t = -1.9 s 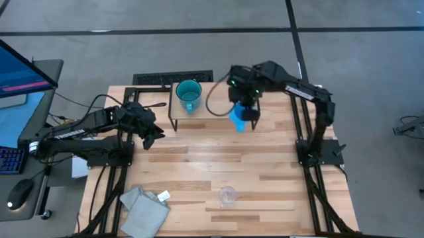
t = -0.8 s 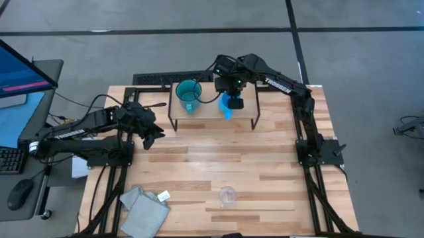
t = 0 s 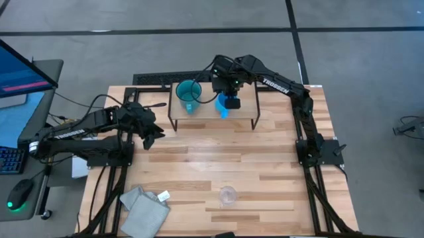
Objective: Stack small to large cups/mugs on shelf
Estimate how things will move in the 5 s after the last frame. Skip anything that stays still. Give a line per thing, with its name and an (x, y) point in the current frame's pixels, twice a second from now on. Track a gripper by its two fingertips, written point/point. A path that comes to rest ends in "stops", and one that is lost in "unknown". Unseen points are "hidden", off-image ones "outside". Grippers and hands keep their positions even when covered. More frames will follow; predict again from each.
blue plastic mug: (225, 104) (222, 102) (221, 103) (221, 102) (221, 100) (220, 100) (220, 100) (231, 97) (244, 94) stops
robot's right gripper: (225, 94)/(225, 92) (223, 93)/(223, 91) (221, 93)/(221, 91) (222, 93)/(222, 88) (219, 89)/(219, 84) (217, 89)/(217, 83) (216, 89)/(215, 84) (209, 95)/(209, 90) (211, 92)/(210, 86) (218, 87)/(218, 84) (238, 87)/(240, 79)

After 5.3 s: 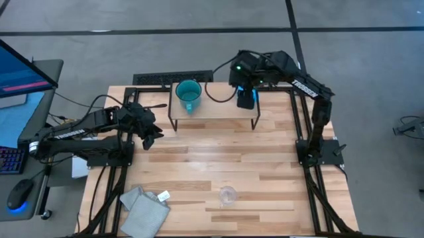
robot's left gripper: (162, 131)/(163, 135) (162, 131)/(163, 135) (162, 127)/(164, 131) (162, 125)/(164, 129) (162, 125)/(163, 129) (162, 124)/(163, 128) stops
robot's right gripper: (238, 94)/(240, 83) (249, 91)/(251, 81) (253, 99)/(256, 90) (251, 98)/(254, 90) (255, 98)/(259, 91) (251, 106)/(255, 99) (254, 99)/(258, 93) (251, 99)/(255, 93) (252, 96)/(256, 90) (249, 94)/(252, 89) (248, 90)/(248, 89)

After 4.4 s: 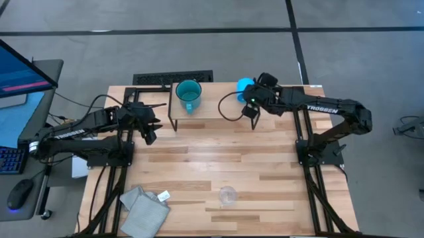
blue plastic mug: (246, 91) (244, 91) (241, 90) (237, 88) (228, 88) (224, 91) (223, 91) (219, 93) (218, 95) stops
robot's right gripper: (249, 93)/(253, 88) (246, 92)/(247, 90) (250, 90)/(250, 90) (246, 84)/(246, 84) (235, 85)/(235, 85) (235, 85)/(235, 85) (232, 89)/(232, 89) (226, 92)/(227, 92) (229, 93)/(229, 93) (229, 94)/(229, 94) (226, 94)/(227, 94)

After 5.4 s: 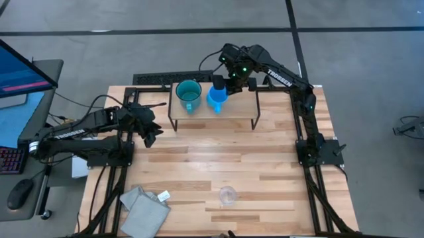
robot's right gripper: (226, 95)/(227, 95) (226, 95)/(228, 95) (225, 95)/(227, 95) (225, 95)/(227, 95) (224, 95)/(227, 95) (219, 93)/(227, 93) (219, 91)/(225, 91) (226, 74)/(231, 73) (236, 109)/(237, 103) (238, 144)/(236, 138) (243, 157)/(242, 152)

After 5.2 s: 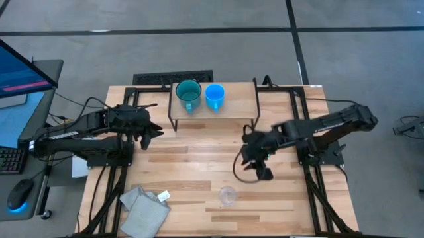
clear plastic cup: (227, 196) (227, 196) (227, 196) (227, 196) (227, 196) hidden hidden hidden hidden (231, 204) (231, 204)
robot's right gripper: (244, 170)/(242, 165) (233, 186)/(232, 181) (232, 188)/(233, 183) (230, 190)/(231, 185) (230, 188)/(232, 184) (230, 193)/(232, 188) (232, 192)/(233, 187) (232, 194)/(234, 189) (232, 195)/(234, 190) (233, 198)/(234, 193) (233, 198)/(233, 197)

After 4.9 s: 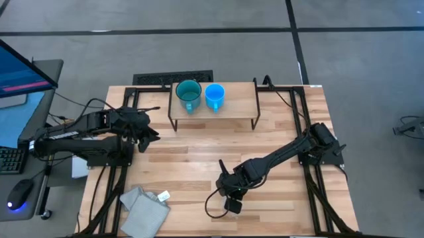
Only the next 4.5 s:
clear plastic cup: (231, 206) (231, 196) (240, 152) (247, 119) (250, 98) (245, 96) (240, 95) (237, 94) (237, 95) (238, 98)
robot's right gripper: (233, 198)/(233, 197) (234, 189)/(234, 189) (246, 149)/(246, 148) (256, 108)/(256, 108) (262, 90)/(262, 90) (243, 80)/(243, 80) (244, 80)/(244, 80) (246, 86)/(246, 86) stops

